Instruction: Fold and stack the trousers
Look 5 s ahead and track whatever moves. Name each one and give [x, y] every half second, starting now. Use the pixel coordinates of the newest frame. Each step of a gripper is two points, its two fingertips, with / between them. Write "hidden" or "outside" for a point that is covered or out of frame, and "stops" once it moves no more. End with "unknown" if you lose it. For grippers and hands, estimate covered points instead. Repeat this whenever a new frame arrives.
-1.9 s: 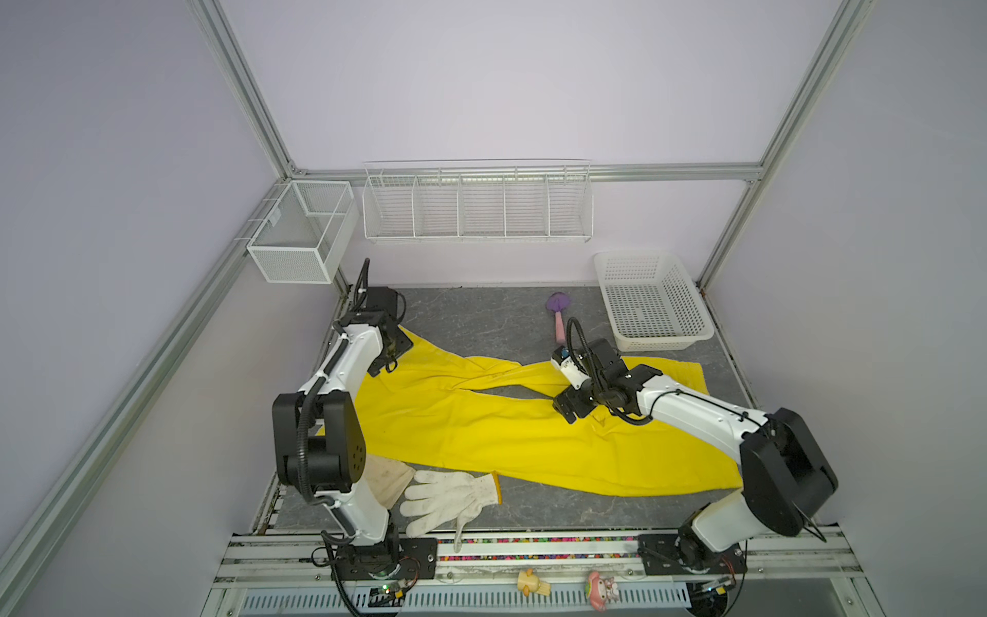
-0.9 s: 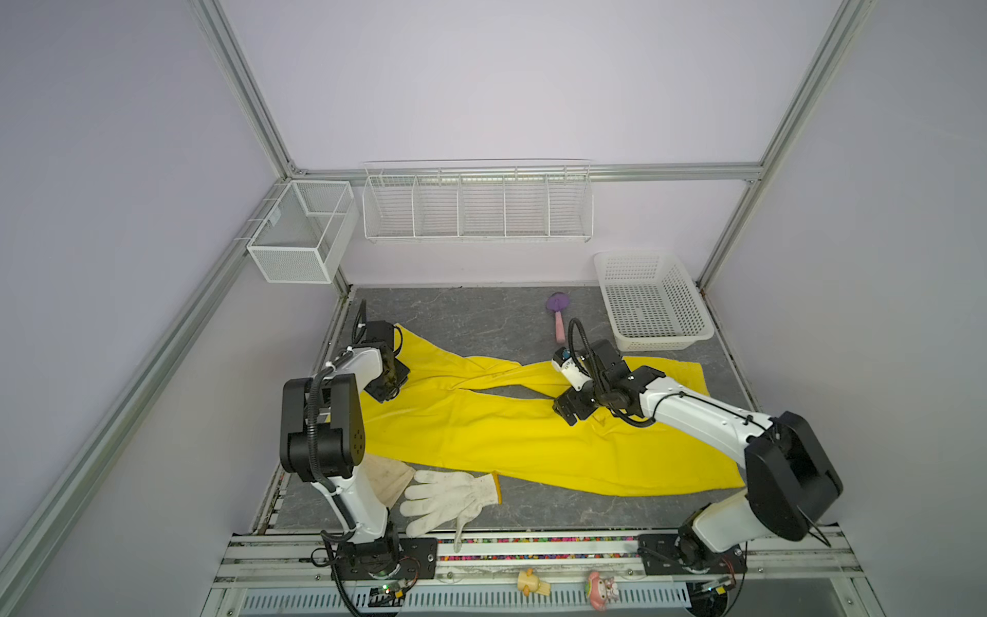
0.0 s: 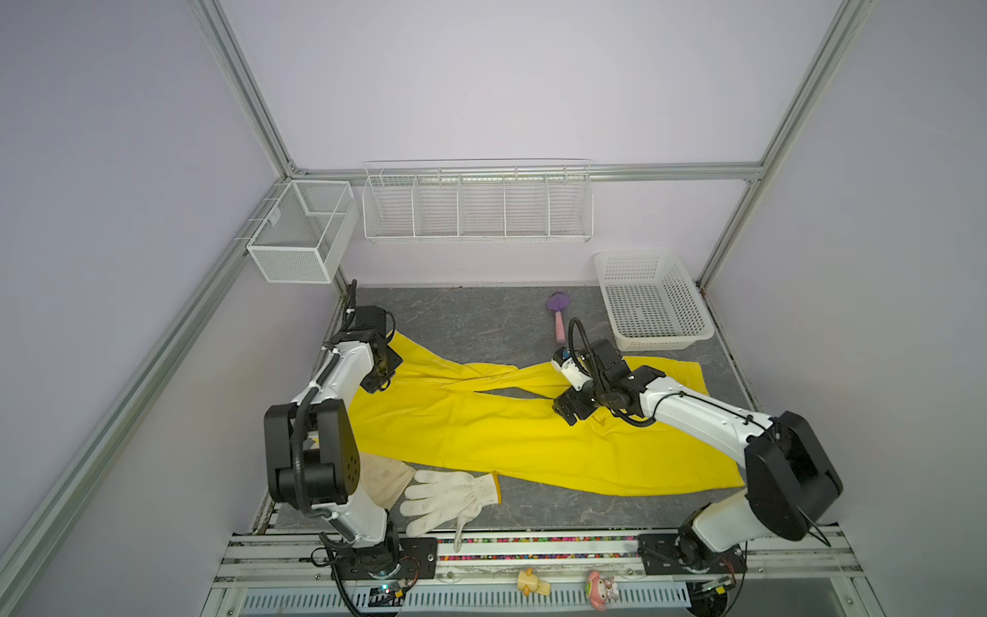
robot's left gripper: [382, 377]/[382, 377] [373, 370]/[373, 370] [381, 339]/[381, 339] [387, 331]/[388, 331] [384, 334]/[401, 327] [382, 363]/[401, 356] [373, 372]/[389, 364] [375, 356]/[385, 351] [375, 345]/[376, 345] [348, 331]/[349, 331] [354, 337]/[355, 337]
robot's right gripper: [554, 409]/[579, 388] [554, 407]/[579, 386] [552, 403]/[577, 382] [550, 385]/[576, 368] [548, 369]/[569, 361] [556, 361]/[577, 356] [559, 362]/[581, 357] [560, 363]/[583, 358] [562, 364]/[584, 359] stops

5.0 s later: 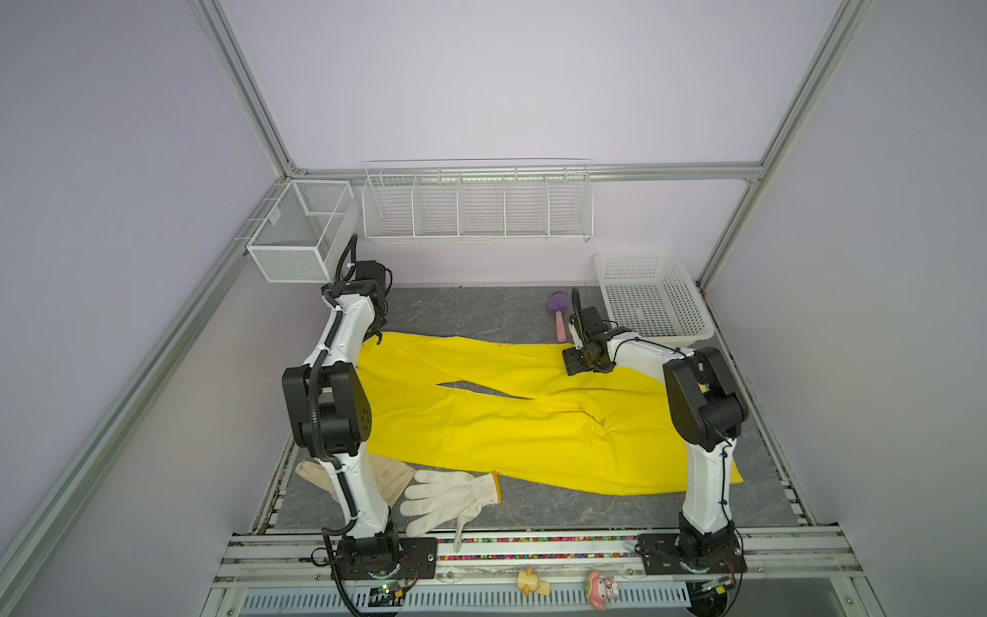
robot's left gripper: [354, 337]/[355, 337] [364, 333]/[364, 332] [376, 339]/[377, 339] [374, 329]/[374, 329] [365, 323]/[366, 321] [367, 324]/[382, 308] [383, 361]/[396, 346] [397, 375]/[408, 360] [402, 363]/[404, 362] [387, 373]/[388, 373] [377, 370]/[386, 364]

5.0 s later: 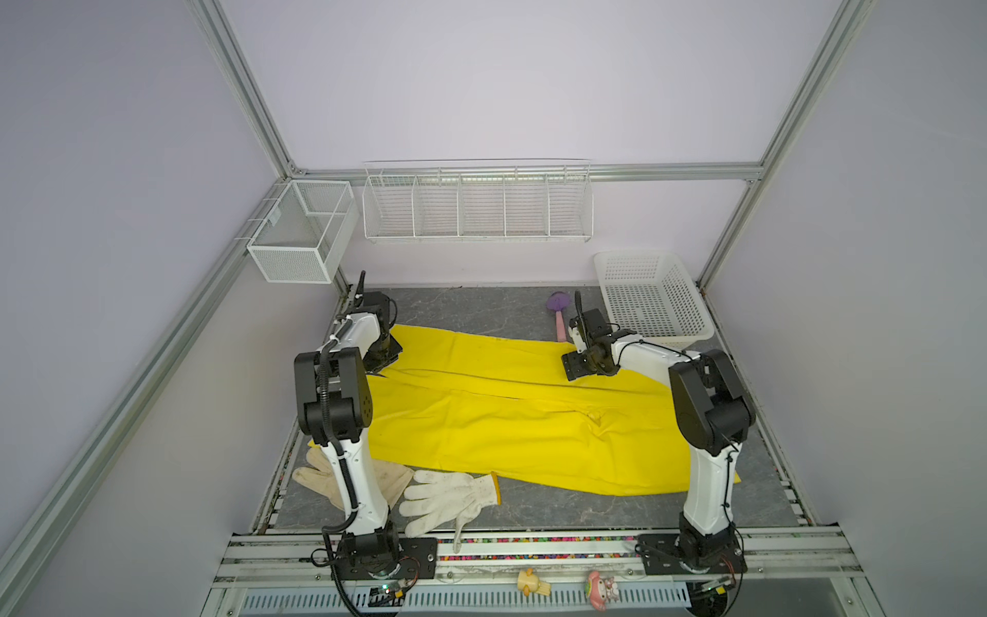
robot's left gripper: [377, 370]/[386, 364] [379, 372]/[399, 356] [398, 402]/[421, 384] [397, 389]/[420, 371] [398, 371]/[418, 350] [399, 332]/[414, 311] [394, 330]/[407, 312] [390, 332]/[405, 317] [388, 344]/[403, 331] [392, 342]/[393, 341] [391, 337]/[391, 337]
robot's right gripper: [566, 370]/[591, 363] [595, 368]/[626, 366] [659, 406]/[687, 425] [680, 430]/[706, 458] [694, 408]/[722, 438] [694, 376]/[718, 407] [705, 372]/[725, 402] [708, 376]/[730, 404] [705, 378]/[728, 406] [699, 374]/[720, 401] [691, 367]/[710, 392]

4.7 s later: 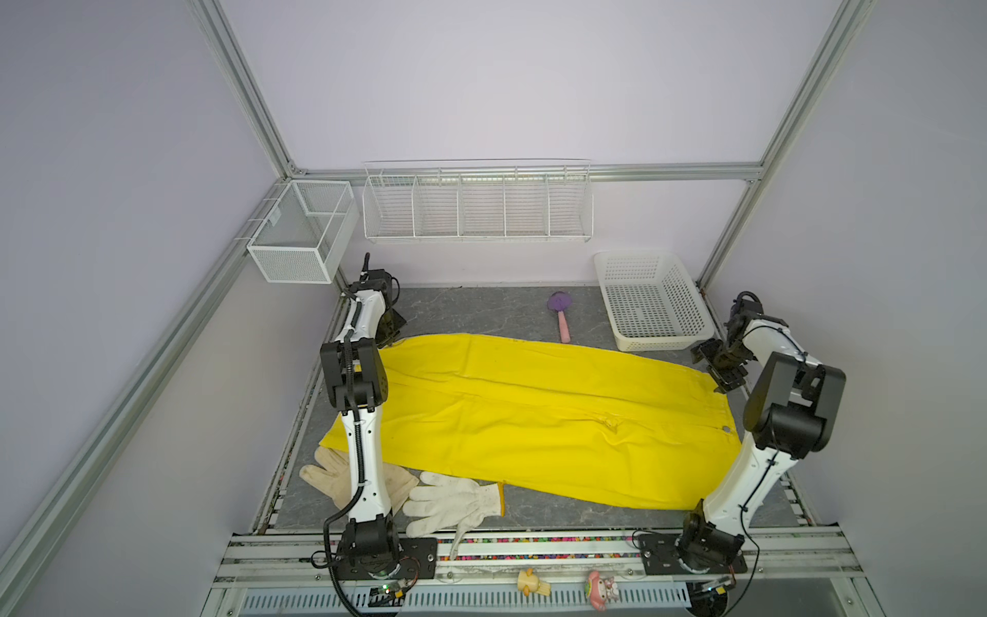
yellow trousers: [543, 420] [543, 416] [544, 418] [546, 419] [547, 425] [545, 419] [542, 404] stops
robot's left gripper: [392, 343]/[393, 342] [391, 333]/[392, 333] [392, 347]/[392, 346] [387, 345]/[387, 344] [398, 396]/[398, 396] [407, 417]/[408, 416] [411, 393]/[411, 393] [385, 352]/[385, 352] [345, 325]/[346, 325] [356, 301]/[356, 301] [366, 349]/[366, 348]
robot's right gripper: [695, 364]/[715, 390] [695, 366]/[714, 391] [701, 379]/[709, 388] [706, 370]/[709, 374] [691, 402]/[695, 406] [666, 437]/[669, 441] [665, 405]/[668, 407] [695, 369]/[697, 371] [720, 353]/[723, 357] [724, 338]/[727, 341] [718, 376]/[721, 380]

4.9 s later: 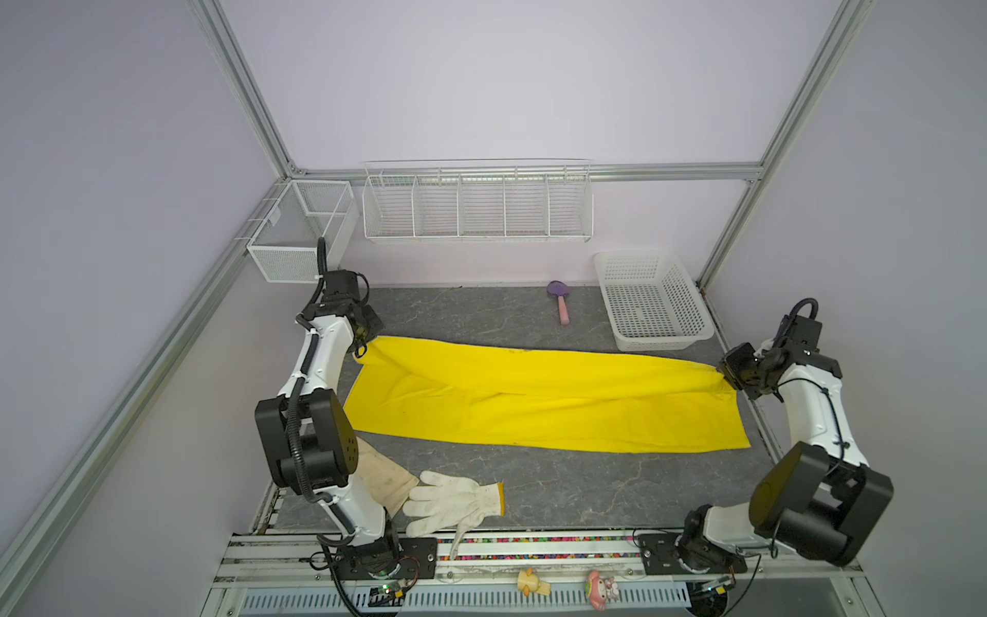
robot's left gripper: [366, 334]/[367, 334] [360, 371]/[361, 370] [356, 398]/[356, 398] [355, 402]/[355, 402] [352, 407]/[353, 406] [345, 418]/[357, 408] [363, 431]/[382, 411] [390, 443]/[406, 423] [387, 428]/[402, 409] [393, 420]/[399, 412] [396, 415]/[397, 414]
robot's right gripper: [719, 368]/[721, 372] [715, 406]/[719, 412] [716, 427]/[723, 436] [719, 438]/[728, 450] [730, 446]/[740, 458] [706, 414]/[728, 436] [670, 411]/[696, 431] [670, 420]/[696, 438] [612, 409]/[636, 400] [587, 446]/[593, 430] [589, 449]/[592, 438]

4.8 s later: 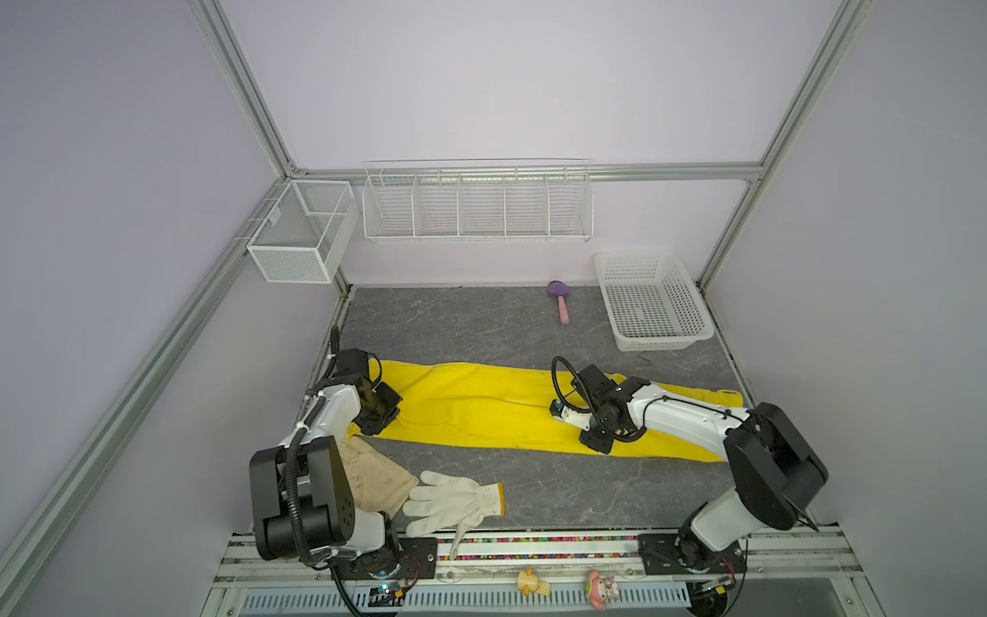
robot's left gripper: [395, 417]/[397, 414] [396, 413]/[396, 412] [396, 413]/[396, 412] [395, 412]/[395, 412] [391, 409]/[391, 408] [390, 417]/[391, 417] [387, 426]/[387, 425] [372, 436]/[387, 424] [363, 401]/[380, 387] [350, 379]/[365, 367] [357, 379]/[367, 372]
robot's right gripper: [587, 445]/[592, 432] [589, 445]/[591, 439] [596, 445]/[598, 439] [597, 437]/[598, 436] [602, 436]/[603, 435] [604, 453]/[605, 452] [601, 463]/[604, 451] [578, 426]/[592, 407] [560, 413]/[585, 404] stops

